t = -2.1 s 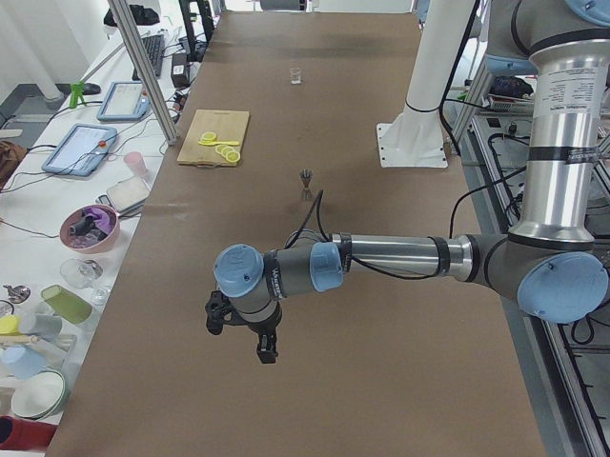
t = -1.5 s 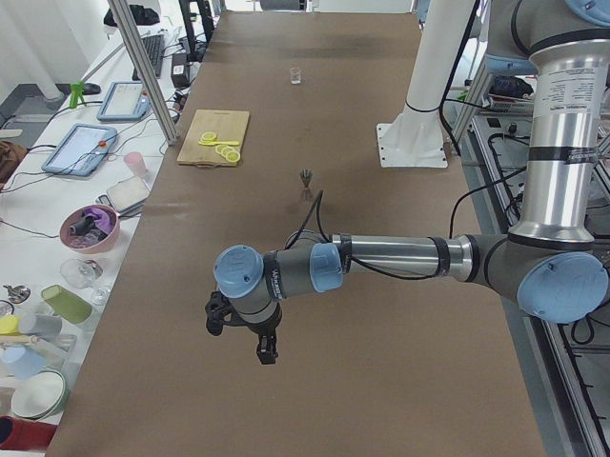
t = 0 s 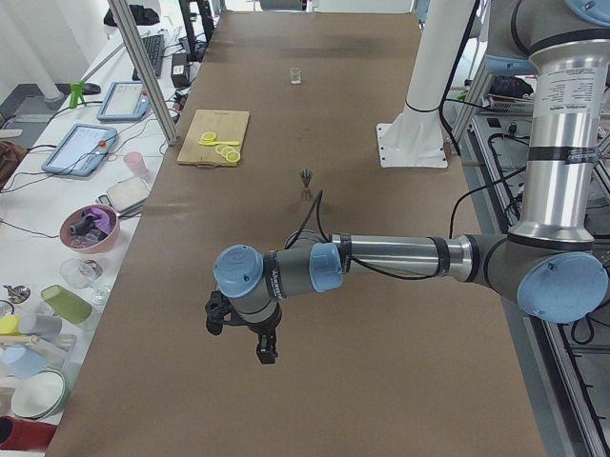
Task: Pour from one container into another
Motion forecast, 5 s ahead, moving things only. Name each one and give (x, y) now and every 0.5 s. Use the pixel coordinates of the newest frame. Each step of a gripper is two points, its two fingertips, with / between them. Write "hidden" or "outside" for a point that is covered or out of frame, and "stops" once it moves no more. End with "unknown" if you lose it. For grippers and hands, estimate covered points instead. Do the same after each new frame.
robot's left gripper: (273, 354)/(275, 317) (271, 352)/(274, 315) (271, 351)/(274, 315) (271, 352)/(274, 315) (271, 351)/(273, 314) (267, 342)/(271, 306) (268, 301)/(275, 270) (278, 260)/(278, 231) (274, 212)/(277, 187) (275, 191)/(281, 167) (291, 169)/(293, 146)
robot's right gripper: (305, 14)/(303, 7) (303, 11)/(301, 4) (304, 8)/(300, 2) (306, 11)/(300, 7) (304, 14)/(296, 12) (305, 17)/(296, 16) (307, 20)/(295, 21) (306, 22)/(293, 24) (305, 26)/(291, 29) (304, 30)/(289, 32) (305, 36)/(289, 35)

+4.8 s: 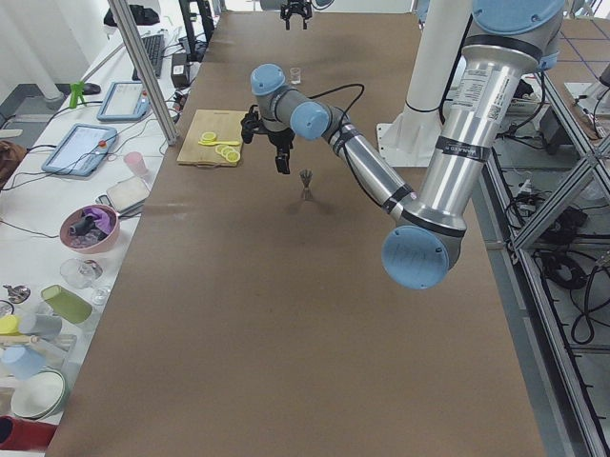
robot's left gripper: (287, 173)/(290, 150) (299, 168)/(303, 145) (322, 169)/(330, 151) (318, 165)/(327, 150) (313, 158)/(321, 144) (323, 164)/(326, 146) (331, 171)/(332, 151) (330, 180)/(330, 163) (330, 188)/(329, 171) (327, 189)/(326, 172) (317, 186)/(315, 170)
robot's right gripper: (305, 34)/(289, 34) (310, 38)/(293, 35) (315, 41)/(299, 38) (314, 47)/(299, 44) (308, 53)/(293, 51) (304, 60)/(288, 58) (305, 66)/(289, 65) (304, 73)/(289, 71) (302, 77)/(287, 74) stops

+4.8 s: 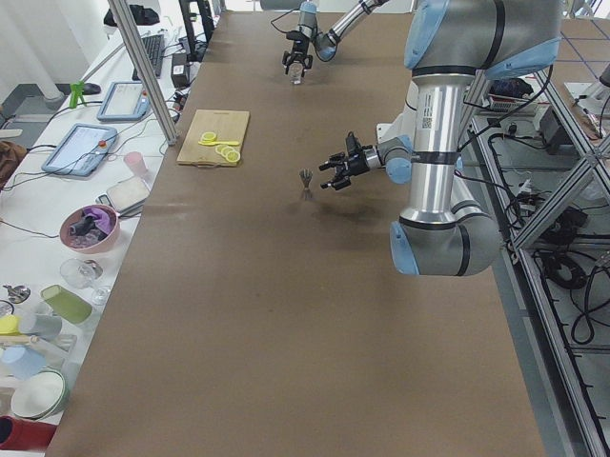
steel jigger: (306, 185) (306, 185) (306, 185) (306, 185) (306, 185) (306, 185) (306, 185) (306, 185) (305, 181) (304, 175) (304, 168)
small clear glass cup: (295, 76) (295, 76) (295, 76) (295, 76) (295, 76) (295, 76) (295, 75) (295, 75) (292, 68) (287, 56) (283, 47)
robot's left gripper: (321, 187)/(319, 170) (312, 188)/(310, 171) (310, 191)/(308, 175) (306, 193)/(303, 178) (302, 193)/(300, 180) (300, 193)/(299, 181) (300, 193)/(298, 182) (300, 193)/(298, 184) (299, 191)/(299, 185) (298, 184)/(297, 180) (299, 174)/(299, 170)
robot's right gripper: (302, 81)/(287, 78) (302, 82)/(288, 80) (302, 83)/(289, 80) (301, 83)/(289, 81) (300, 83)/(290, 81) (300, 83)/(290, 81) (299, 83)/(291, 81) (299, 83)/(290, 81) (296, 77)/(287, 76) (290, 64)/(281, 62) (286, 53)/(277, 52)

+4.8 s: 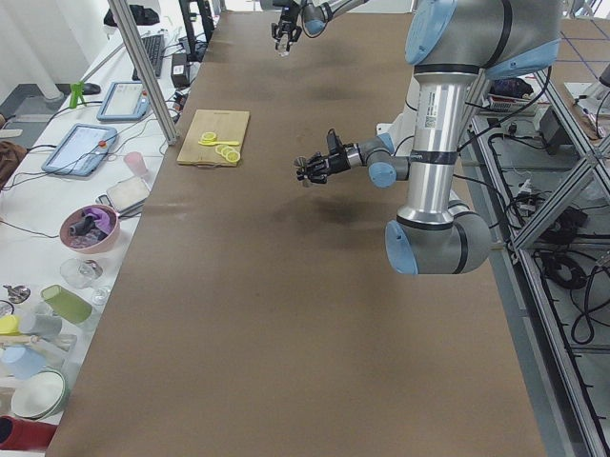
steel jigger: (303, 171) (307, 163) (310, 154) (312, 146) (308, 142) (304, 137) (300, 131) (301, 122) (301, 113) stops
robot's left gripper: (297, 178)/(297, 174) (301, 168)/(302, 164) (303, 163)/(304, 160) (307, 152)/(310, 148) (303, 150)/(306, 147) (296, 147)/(299, 145) (292, 137)/(295, 135) (288, 128)/(292, 127) (294, 114)/(298, 113) (299, 113)/(303, 112) (301, 116)/(305, 115)

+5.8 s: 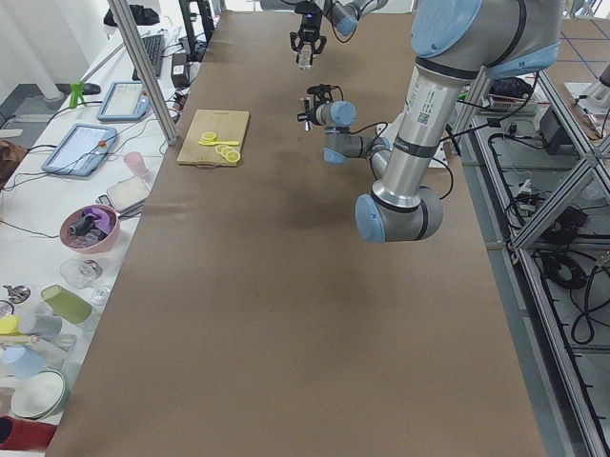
small clear glass cup: (305, 60) (311, 68) (316, 76) (311, 78) (305, 80) stops
robot's right gripper: (309, 68)/(298, 67) (318, 75)/(306, 73) (321, 85)/(310, 83) (316, 90)/(304, 87) (310, 93)/(298, 91) stops

